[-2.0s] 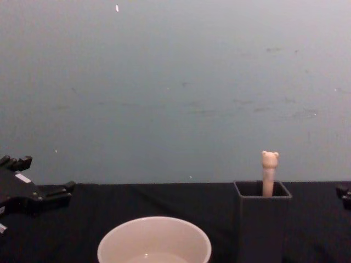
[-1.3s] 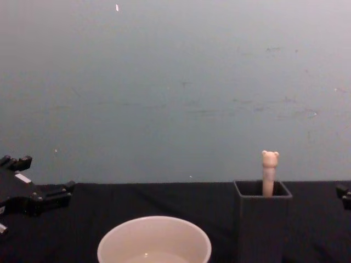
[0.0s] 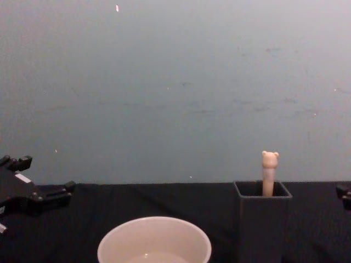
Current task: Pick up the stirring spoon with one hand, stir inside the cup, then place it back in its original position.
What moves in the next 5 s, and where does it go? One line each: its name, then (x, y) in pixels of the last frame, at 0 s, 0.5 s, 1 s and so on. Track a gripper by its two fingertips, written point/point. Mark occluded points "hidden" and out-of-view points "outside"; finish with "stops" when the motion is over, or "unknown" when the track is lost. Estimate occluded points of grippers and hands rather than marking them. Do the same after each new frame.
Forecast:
spoon with bear-shaped handle: (266, 207) (266, 207) (266, 207) (266, 207) (266, 207) (266, 207) (266, 207) (266, 207) (265, 198) (263, 189) (259, 170)
robot's right gripper: (343, 191)/outside (336, 179)/outside (314, 159)/(343, 141) (281, 162)/(304, 147) (255, 170)/(276, 155) (246, 173)/(267, 157) (247, 172)/(266, 157) (251, 168)/(262, 160) (256, 166)/(261, 162) (253, 161)/(258, 158) (257, 120)/(262, 117)

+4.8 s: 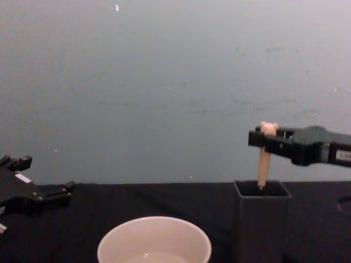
spoon with bear-shaped handle: (262, 183) (254, 151) (247, 118) (212, 115) (169, 147) (154, 176) (153, 196) (152, 215) (161, 224) (172, 231) (157, 224)
robot's right gripper: (253, 138)/(258, 134) (263, 90)/(268, 87) (258, 55)/(263, 53) (205, 60)/(211, 57) (154, 95)/(160, 91) (138, 143)/(144, 137) (136, 165)/(141, 158) (135, 175)/(141, 168) (152, 174)/(158, 167) (158, 183)/(163, 176) (130, 182)/(136, 175)

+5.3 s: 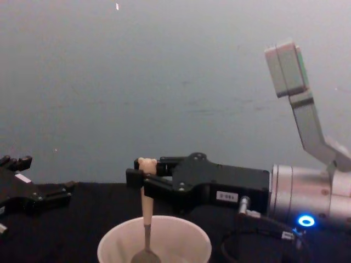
spoon with bear-shaped handle: (148, 220) (166, 214) (174, 221) (169, 228) (168, 222) (168, 215) (174, 215) (174, 226) (155, 227) (165, 221) (175, 214)
robot's right gripper: (131, 175)/(137, 168) (150, 168)/(155, 161) (165, 173)/(171, 166) (140, 181)/(146, 174) (129, 172)/(135, 165) (147, 165)/(153, 158) (162, 167)/(168, 160) (162, 182)/(168, 175) (136, 175)/(142, 168) (141, 166)/(147, 160) (159, 166)/(165, 160)

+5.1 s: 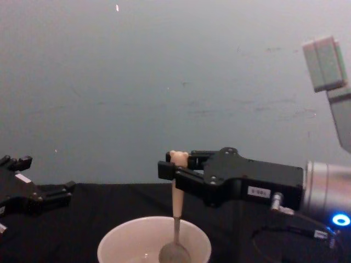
spoon with bear-shaped handle: (177, 213) (164, 230) (148, 226) (156, 213) (165, 204) (186, 166) (215, 126) (254, 111) (269, 127) (266, 159) (265, 189)
robot's right gripper: (163, 168)/(169, 161) (154, 185)/(160, 178) (127, 178)/(134, 171) (143, 166)/(149, 159) (152, 162)/(158, 156) (167, 115)/(174, 110) (207, 72)/(213, 68) (254, 56)/(260, 52) (265, 75)/(271, 71) (258, 111)/(264, 107) (256, 146)/(262, 143)

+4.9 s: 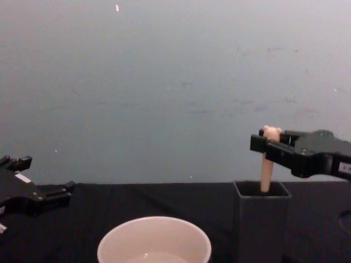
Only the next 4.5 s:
spoon with bear-shaped handle: (265, 187) (265, 195) (264, 203) (264, 211) (266, 209) (269, 208) stops
robot's right gripper: (256, 141)/(262, 137) (255, 165)/(262, 161) (253, 174)/(260, 170) (250, 176)/(261, 170) (242, 179)/(267, 165) (245, 144)/(276, 128) (292, 116)/(331, 106) (292, 188)/(330, 177) stops

